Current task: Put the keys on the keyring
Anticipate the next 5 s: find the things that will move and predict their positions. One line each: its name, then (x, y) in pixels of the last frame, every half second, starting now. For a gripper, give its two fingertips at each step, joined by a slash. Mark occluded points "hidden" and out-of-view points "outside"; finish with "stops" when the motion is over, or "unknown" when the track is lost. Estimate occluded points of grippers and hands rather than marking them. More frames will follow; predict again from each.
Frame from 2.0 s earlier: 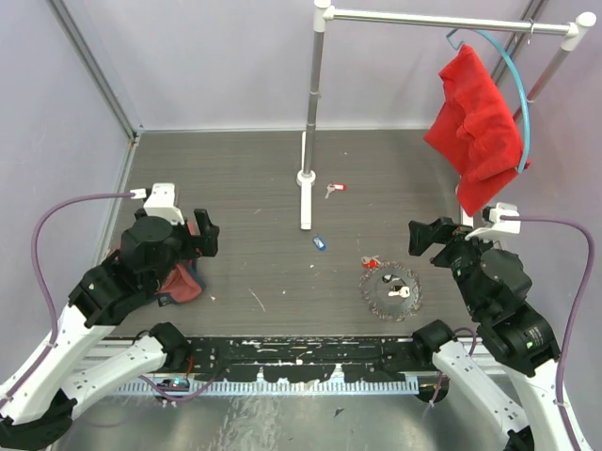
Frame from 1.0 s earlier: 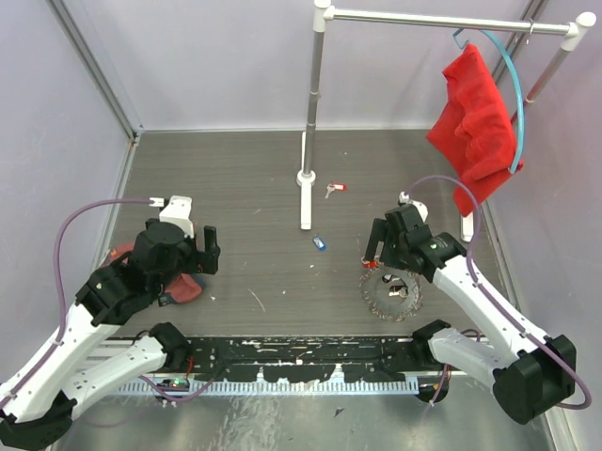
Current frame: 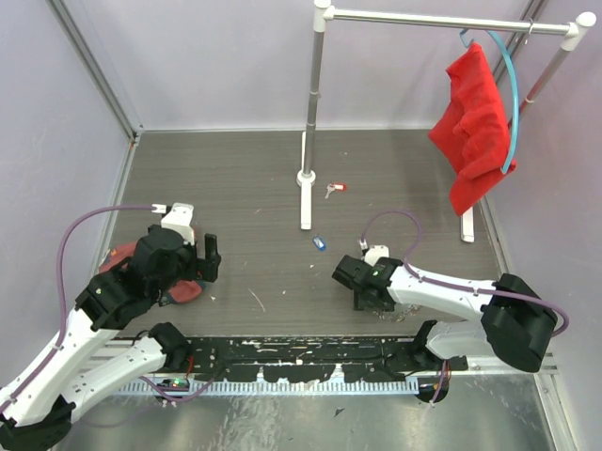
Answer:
metal keyring disc with red and yellow tags: (390, 290) (387, 291) (317, 289) (302, 289) (300, 289) (300, 288) (300, 288) (299, 288) (297, 288) (286, 291) (282, 292)
robot's left gripper: (184, 249)/(219, 255) (185, 249)/(220, 255) (185, 249)/(220, 255) (199, 228)/(233, 229) (221, 194)/(254, 190) (236, 195)/(268, 190) (237, 198)/(269, 192) (238, 197)/(269, 192) (237, 199)/(269, 193) stops
robot's right gripper: (366, 306)/(383, 306) (363, 302)/(366, 302) (294, 301)/(297, 300) (283, 277)/(307, 271) (315, 288)/(329, 286) (302, 305)/(312, 302) (298, 308)/(305, 306) (301, 311)/(309, 309) stops

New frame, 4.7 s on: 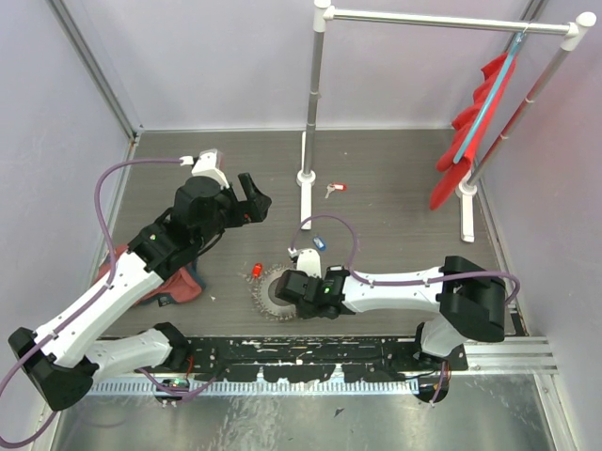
robot's left gripper: (237, 202)/(268, 197) (236, 202)/(267, 197) (238, 202)/(268, 198) (239, 202)/(270, 199) (239, 202)/(270, 198) (240, 204)/(271, 201) (241, 215)/(272, 216) (244, 217)/(275, 219) (245, 220)/(275, 222) stops

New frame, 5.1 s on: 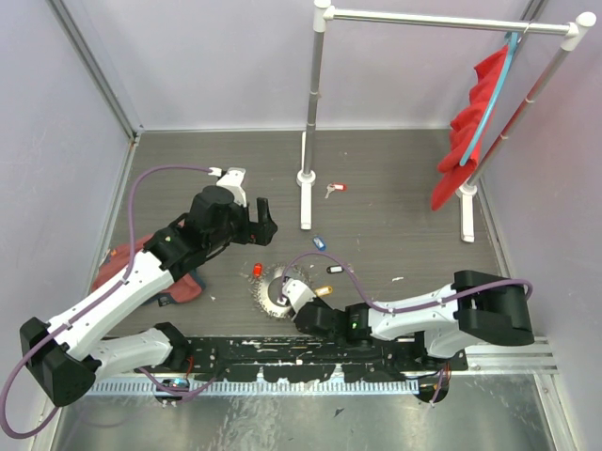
metal keyring disc with red and yellow tags: (282, 290) (283, 290) (281, 289) (280, 289) (281, 291) (281, 283) (297, 285) (282, 282) (280, 285) (288, 272) (315, 229)
robot's left gripper: (245, 221)/(275, 225) (245, 221)/(275, 225) (246, 221)/(276, 226) (245, 225)/(274, 232) (246, 222)/(272, 236) (262, 226)/(275, 253) (270, 230)/(273, 270) (267, 227)/(268, 269) (254, 226)/(260, 269) (261, 217)/(270, 257) (265, 218)/(282, 246)
robot's right gripper: (305, 316)/(310, 309) (303, 314)/(306, 309) (303, 311)/(304, 310) (304, 303)/(304, 303) (299, 294)/(299, 294) (294, 264)/(294, 264) (297, 259)/(297, 259) (284, 265)/(284, 265) (282, 269)/(282, 269) (296, 252)/(296, 252) (320, 207)/(320, 207)

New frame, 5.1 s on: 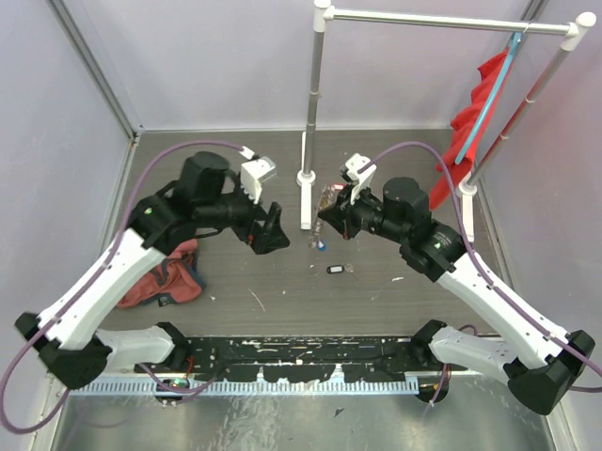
metal keyring disc with red and yellow tags: (323, 216) (309, 252) (323, 247) (309, 246) (296, 257) (297, 258) (298, 258) (305, 259) (312, 259) (310, 258) (308, 255)
robot's left gripper: (268, 219)/(289, 241) (250, 220)/(276, 238) (258, 210)/(280, 233) (271, 198)/(286, 230) (284, 211)/(287, 228) (292, 216)/(293, 235) (300, 220)/(300, 239) (305, 224)/(305, 237) (306, 228)/(306, 234) (307, 231)/(307, 231) (303, 229)/(303, 229)
robot's right gripper: (320, 214)/(320, 214) (322, 232)/(322, 232) (327, 231)/(327, 231) (317, 229)/(317, 229) (309, 234)/(309, 234) (309, 235)/(309, 235) (309, 235)/(309, 235) (309, 235)/(309, 235) (309, 235)/(309, 235) (309, 235)/(309, 235) (313, 239)/(313, 227)

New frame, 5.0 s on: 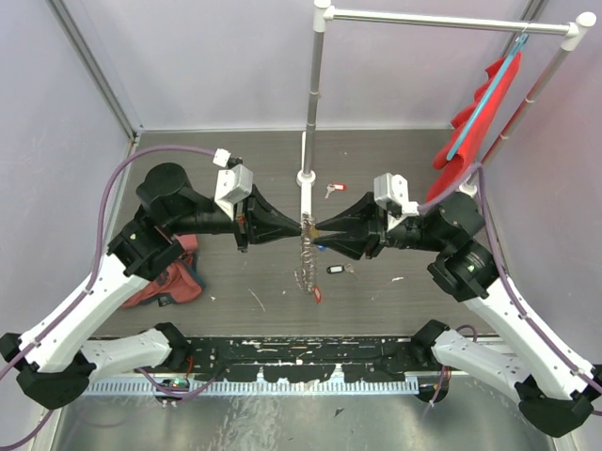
metal keyring disc with red and yellow tags: (308, 255) (287, 270) (280, 251) (278, 284) (267, 305) (276, 263) (279, 258) (279, 259) (277, 263) (277, 260) (280, 258)
robot's left gripper: (302, 229)/(302, 229) (283, 238)/(283, 238) (281, 238)/(281, 238) (273, 252)/(273, 252) (265, 276)/(265, 276) (273, 249)/(273, 249) (276, 241)/(276, 241) stops
robot's right gripper: (315, 239)/(315, 227) (334, 235)/(337, 222) (335, 228)/(343, 223) (339, 232)/(349, 226) (343, 234)/(352, 226) (338, 238)/(346, 234) (340, 255)/(351, 253) (339, 260)/(350, 263) (342, 263)/(351, 266) (347, 263)/(347, 264) (330, 263)/(330, 263)

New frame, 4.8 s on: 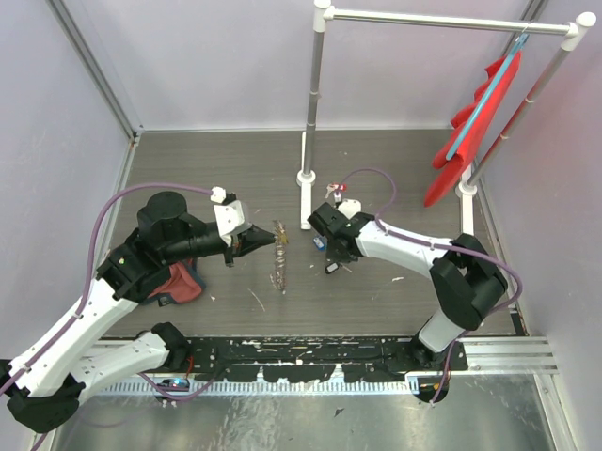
key with black tag: (337, 267) (319, 280) (322, 278) (325, 277) (325, 276) (325, 276) (326, 276) (326, 276) (323, 270) (313, 256) (308, 247)
robot's right gripper: (340, 258)/(340, 258) (318, 273)/(318, 273) (327, 273)/(327, 273) (322, 268)/(323, 267) (317, 267)/(324, 265) (314, 272)/(322, 267) (318, 275)/(325, 270) (323, 271)/(323, 270) (320, 266)/(320, 266) (311, 252)/(311, 252) (308, 242)/(308, 242)

